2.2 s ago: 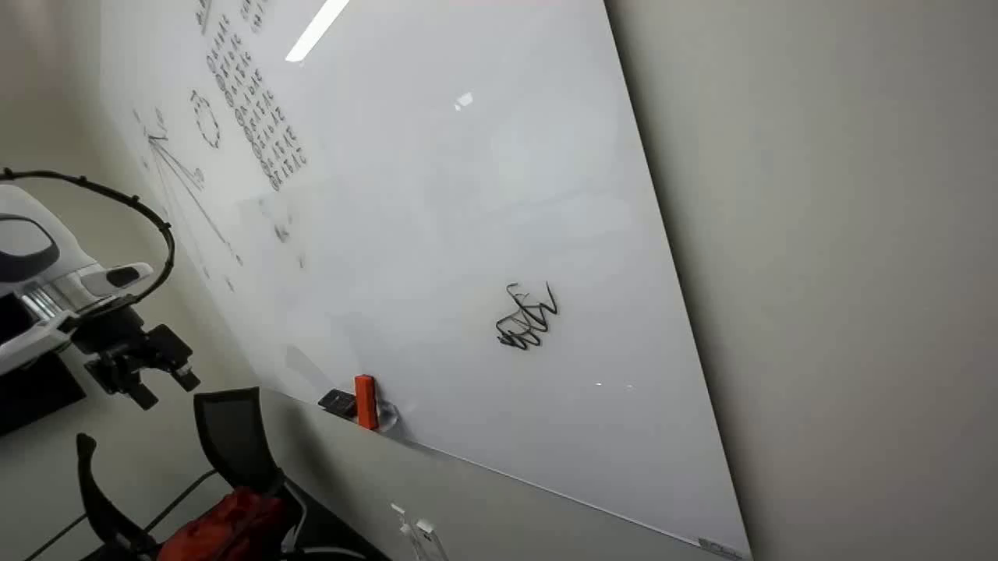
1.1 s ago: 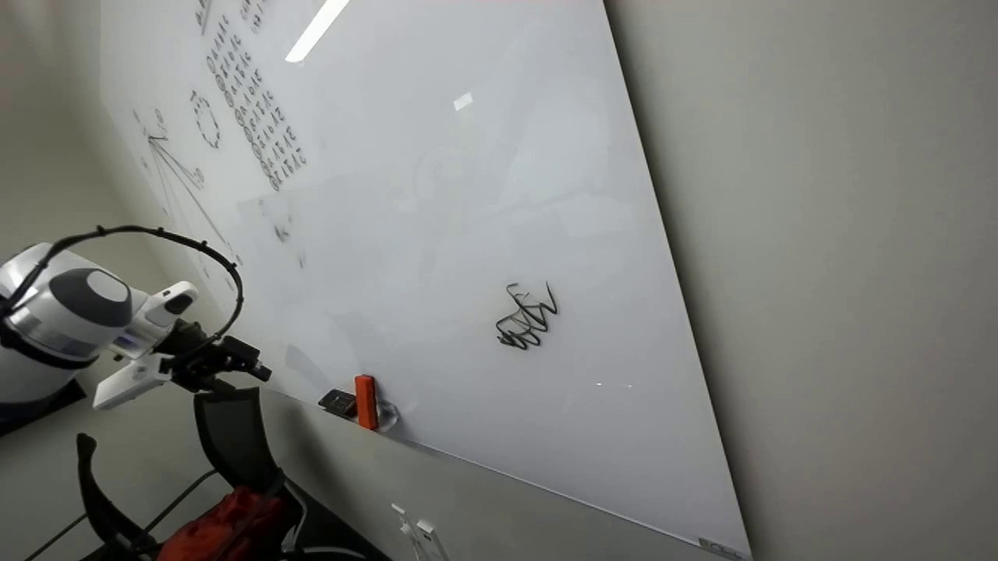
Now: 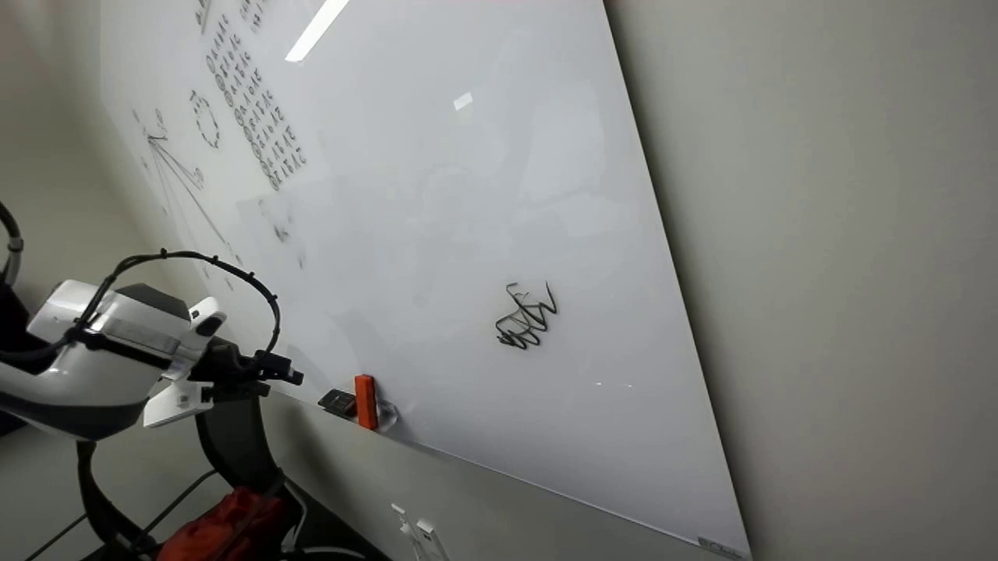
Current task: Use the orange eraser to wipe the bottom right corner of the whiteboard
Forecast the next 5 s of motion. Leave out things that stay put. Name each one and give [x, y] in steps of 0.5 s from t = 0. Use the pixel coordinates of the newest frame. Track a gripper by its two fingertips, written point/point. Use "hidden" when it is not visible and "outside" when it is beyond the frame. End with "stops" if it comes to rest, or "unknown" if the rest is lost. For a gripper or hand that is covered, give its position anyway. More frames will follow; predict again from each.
gripper: [299, 380]/[268, 391] [311, 371]/[281, 379] [323, 397]/[291, 401] [334, 400]/[305, 402] [343, 398]/[315, 396] [347, 403]/[319, 401] [357, 402]/[333, 401] [357, 407]/[334, 407] [357, 407]/[334, 407] [356, 408]/[334, 407] [359, 401]/[337, 399]

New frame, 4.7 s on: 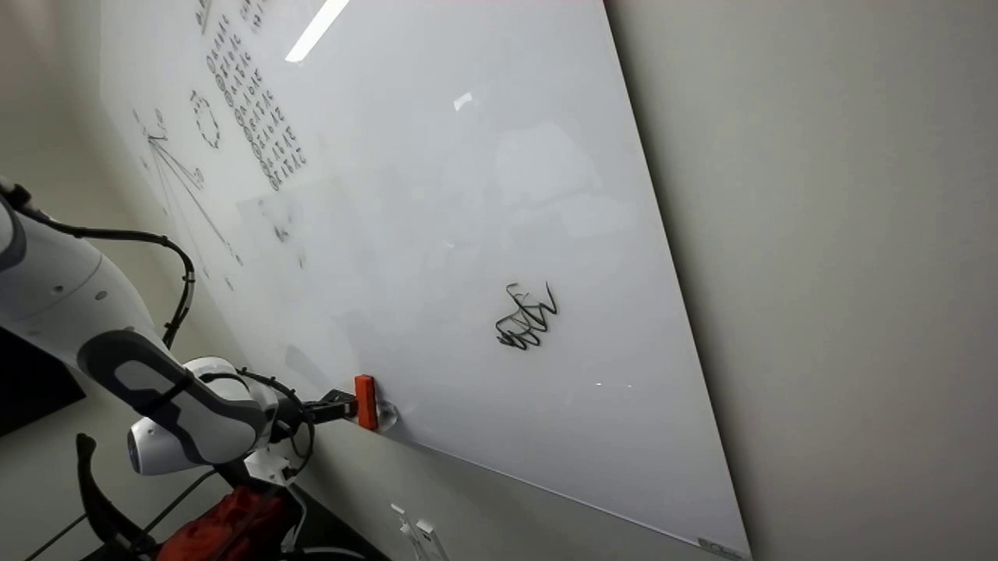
orange eraser: [366, 402] [366, 402] [366, 402] [366, 402] [366, 402] [366, 402] [366, 402] [365, 401] [365, 400] [357, 399] [343, 390]
gripper: [356, 407]/[333, 406] [362, 400]/[341, 398] [371, 404]/[351, 400] [376, 407]/[357, 400] [372, 410]/[353, 403] [369, 413]/[350, 406] [372, 416]/[353, 409] [373, 412]/[357, 408] [372, 410]/[361, 407] [365, 410]/[353, 409] [351, 400]/[340, 400]

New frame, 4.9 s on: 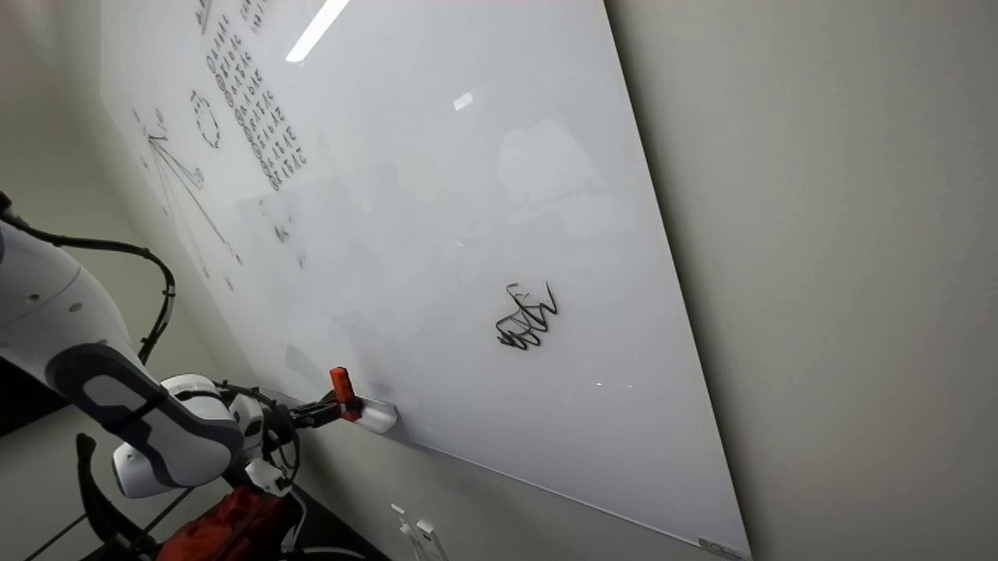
orange eraser: [345, 394] [337, 378] [330, 364] [350, 361] [381, 363] [396, 360] [410, 348] [423, 332] [427, 322] [418, 318] [419, 310]
gripper: [354, 405]/[343, 404] [347, 386]/[335, 387] [336, 370]/[325, 375] [354, 375]/[344, 380] [390, 376]/[379, 381] [403, 374]/[392, 380] [431, 358]/[419, 369] [434, 337]/[425, 353] [445, 322]/[439, 344] [422, 319]/[416, 344] [433, 320]/[421, 334]

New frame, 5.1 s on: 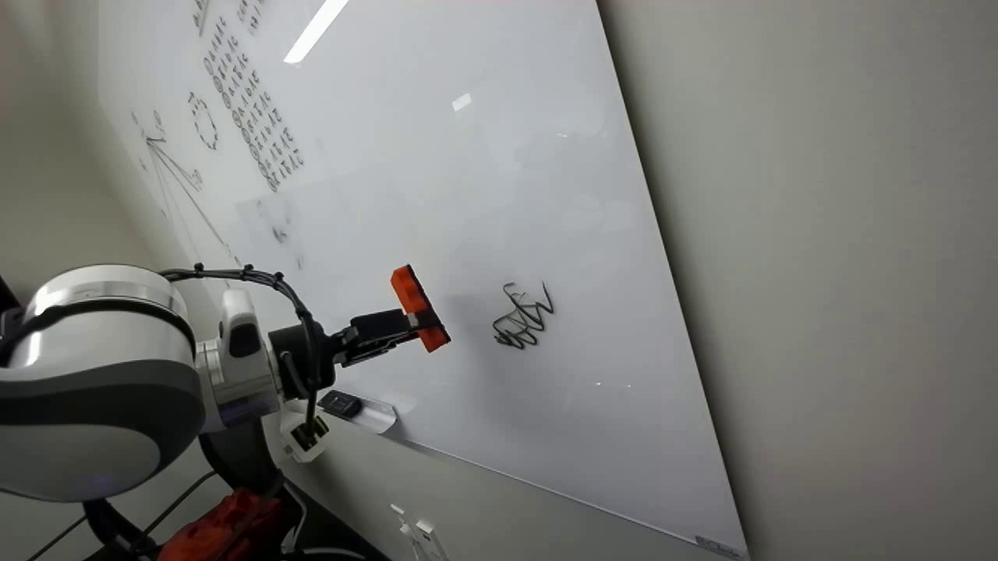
orange eraser: [421, 309] [418, 293] [364, 301] [324, 322] [312, 361] [307, 386] [315, 437] [311, 424] [311, 364] [330, 338] [377, 282]
gripper: [432, 320]/[421, 331] [435, 311]/[420, 308] [398, 301]/[384, 301] [332, 340]/[319, 343] [325, 364]/[311, 371] [314, 394]/[296, 396] [325, 458]/[307, 459] [310, 432]/[301, 442] [313, 367]/[309, 387] [328, 343]/[329, 370] [383, 260]/[391, 301]

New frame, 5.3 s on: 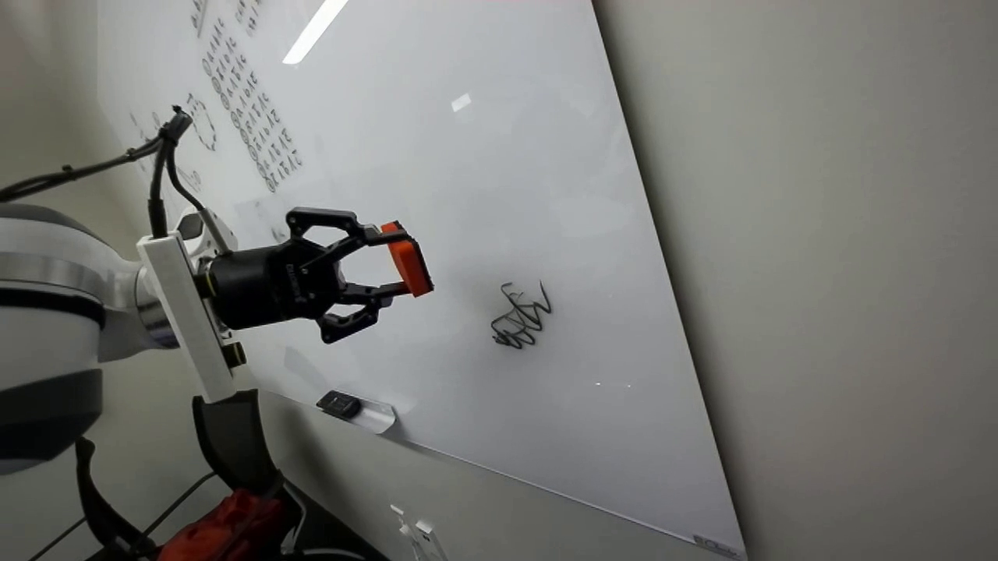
orange eraser: [407, 259] [425, 261] [445, 262] [464, 263] [484, 263] [497, 279] [508, 296] [520, 314] [515, 315] [510, 315] [526, 342]
gripper: [406, 240]/[415, 285] [419, 240]/[428, 285] [454, 248]/[466, 291] [458, 247]/[472, 290] [480, 245]/[494, 288] [494, 249]/[510, 288] [491, 258]/[503, 297] [521, 291]/[529, 333] [548, 318]/[557, 362] [517, 302]/[527, 342] [517, 295]/[528, 336]

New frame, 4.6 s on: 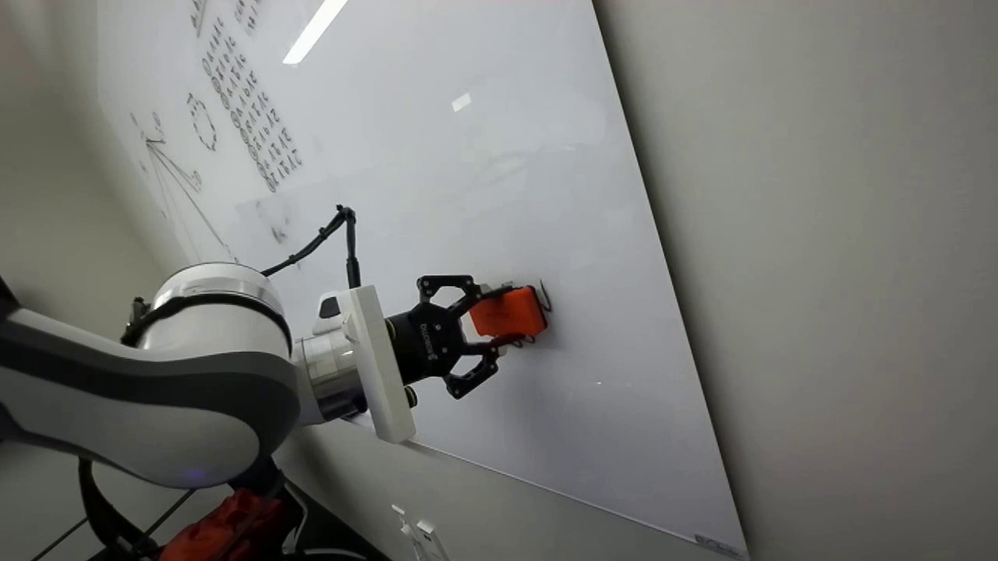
orange eraser: [508, 315] [531, 349] [549, 379] [534, 375] [490, 318] [486, 285] [524, 327] [534, 357] [515, 341] [507, 343] [500, 344]
gripper: [509, 295]/[520, 335] [526, 303]/[537, 344] [556, 361]/[561, 403] [542, 358]/[545, 399] [494, 299]/[501, 337] [486, 260]/[495, 300] [533, 310]/[540, 351] [543, 339]/[548, 380] [520, 324]/[527, 363] [487, 291]/[497, 328] [493, 307]/[502, 345]

